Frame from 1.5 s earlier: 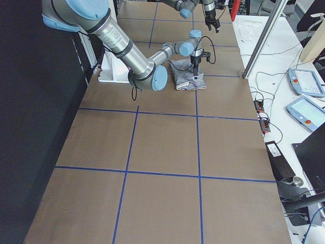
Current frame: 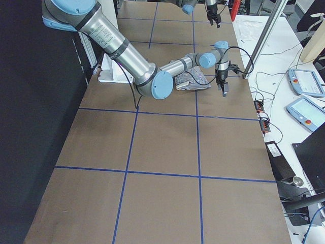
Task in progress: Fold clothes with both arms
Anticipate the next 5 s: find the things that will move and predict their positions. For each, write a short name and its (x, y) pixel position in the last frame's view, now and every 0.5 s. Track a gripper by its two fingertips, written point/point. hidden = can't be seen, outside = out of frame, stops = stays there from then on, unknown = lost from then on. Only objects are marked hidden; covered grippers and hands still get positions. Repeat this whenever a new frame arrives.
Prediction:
robot's left gripper: (214, 22)/(219, 25) (214, 4)/(215, 8) outside outside outside stops
robot's right gripper: (224, 92)/(229, 99) (226, 111)/(231, 123) (210, 132)/(215, 149) (187, 155)/(190, 174) (177, 164)/(179, 184) (181, 171)/(182, 191) (187, 163)/(186, 182) (185, 154)/(184, 173) (182, 155)/(181, 174) stops

